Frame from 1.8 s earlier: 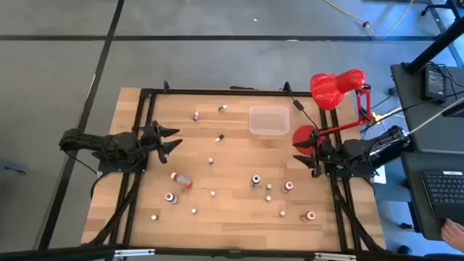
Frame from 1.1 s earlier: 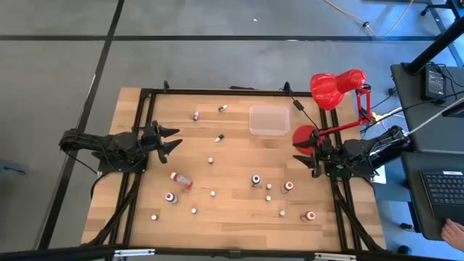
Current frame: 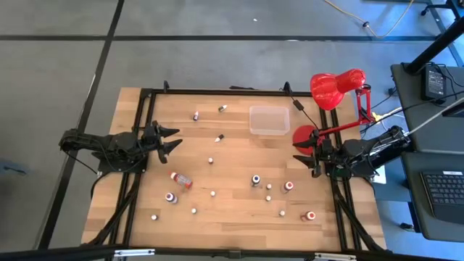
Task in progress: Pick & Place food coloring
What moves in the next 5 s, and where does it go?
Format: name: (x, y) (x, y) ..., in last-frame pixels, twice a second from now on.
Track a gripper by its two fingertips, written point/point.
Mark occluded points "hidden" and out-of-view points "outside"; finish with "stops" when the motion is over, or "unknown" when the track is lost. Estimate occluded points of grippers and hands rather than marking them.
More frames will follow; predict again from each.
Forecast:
robot's left gripper: (180, 131)/(183, 140) (180, 131)/(183, 140) (180, 131)/(183, 140) (180, 131)/(183, 140) (180, 131)/(183, 140) (172, 119)/(178, 126) (181, 114)/(187, 119) (187, 110)/(195, 113) (192, 115)/(200, 117) (193, 118)/(200, 120) (195, 118)/(198, 119)
robot's right gripper: (293, 156)/(293, 145) (293, 156)/(293, 145) (293, 155)/(293, 145) (294, 139)/(298, 131) (298, 130)/(303, 124) (302, 125)/(308, 120) (305, 122)/(311, 118) stops

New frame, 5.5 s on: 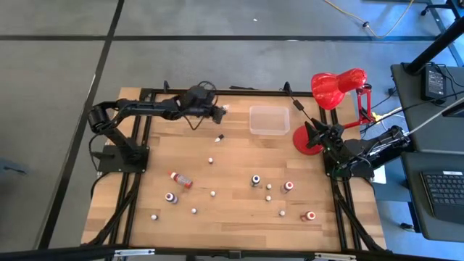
robot's left gripper: (227, 110)/(228, 111) (258, 101)/(259, 103) (264, 125)/(264, 127) (261, 124)/(261, 127) (260, 123)/(261, 126) (261, 123)/(262, 127) (261, 125)/(262, 128) (263, 116)/(265, 122) (243, 113)/(244, 120) (222, 94)/(226, 100) (223, 102)/(227, 106)

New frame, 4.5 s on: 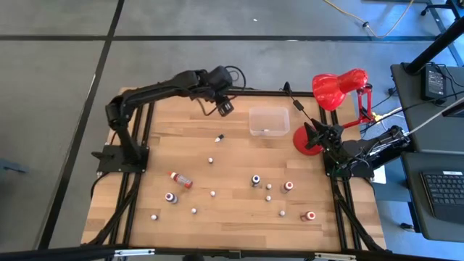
robot's left gripper: (222, 94)/(226, 100) (223, 102)/(227, 106) (221, 105)/(226, 109) (220, 107)/(224, 111) (220, 110)/(224, 114) (222, 110)/(224, 112) (240, 108)/(241, 110) (260, 119)/(261, 122) (256, 126)/(257, 129) stops

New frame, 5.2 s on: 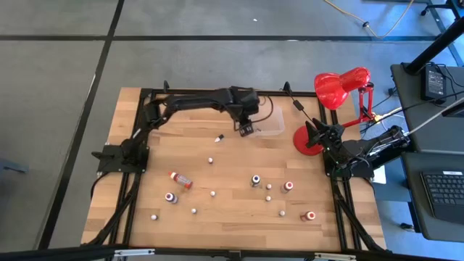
robot's left gripper: (246, 119)/(248, 125) (225, 117)/(229, 123) (219, 131)/(223, 136) (221, 135)/(224, 141) (220, 136)/(222, 141) (221, 137)/(222, 140) (240, 123)/(241, 125) (256, 114)/(258, 116) (257, 118)/(258, 121) stops

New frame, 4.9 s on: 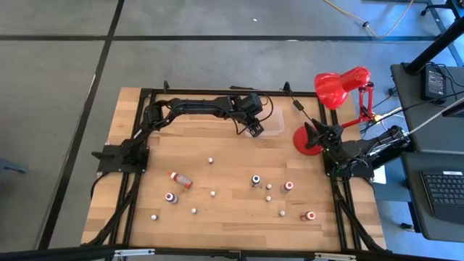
robot's left gripper: (256, 120)/(258, 124) (258, 109)/(261, 114) (242, 107)/(244, 113) (241, 107)/(243, 113) (242, 107)/(244, 112) (242, 107)/(244, 113) (242, 107)/(244, 113) (242, 107)/(244, 113) (234, 111)/(236, 117) (230, 104)/(233, 110) (224, 97)/(227, 103)
robot's right gripper: (305, 122)/(312, 119) (304, 124)/(310, 116) (285, 142)/(289, 131) (283, 182)/(283, 170) (288, 195)/(288, 183) (288, 193)/(288, 181) (290, 191)/(289, 180) (289, 189)/(289, 182) (282, 172)/(284, 167) (266, 155)/(269, 151) (270, 134)/(273, 130)

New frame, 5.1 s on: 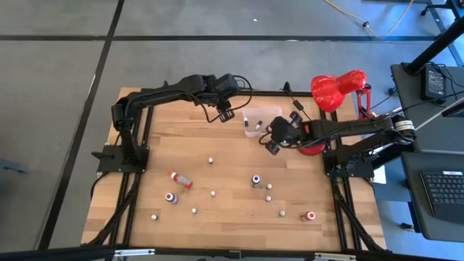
robot's left gripper: (224, 97)/(227, 103) (224, 98)/(227, 103) (224, 98)/(227, 103) (224, 98)/(227, 103) (224, 98)/(227, 103) (223, 98)/(226, 104) (226, 96)/(229, 103) (233, 92)/(235, 99) (241, 92)/(243, 98) (243, 90)/(246, 96) (244, 89)/(246, 96)
robot's right gripper: (270, 131)/(273, 127) (274, 123)/(277, 119) (278, 120)/(282, 117) (277, 118)/(285, 113) (276, 117)/(285, 112) (275, 133)/(283, 127) (281, 175)/(284, 166) (305, 213)/(311, 208) (303, 213)/(309, 210) (308, 217)/(320, 211) (309, 221)/(320, 215)

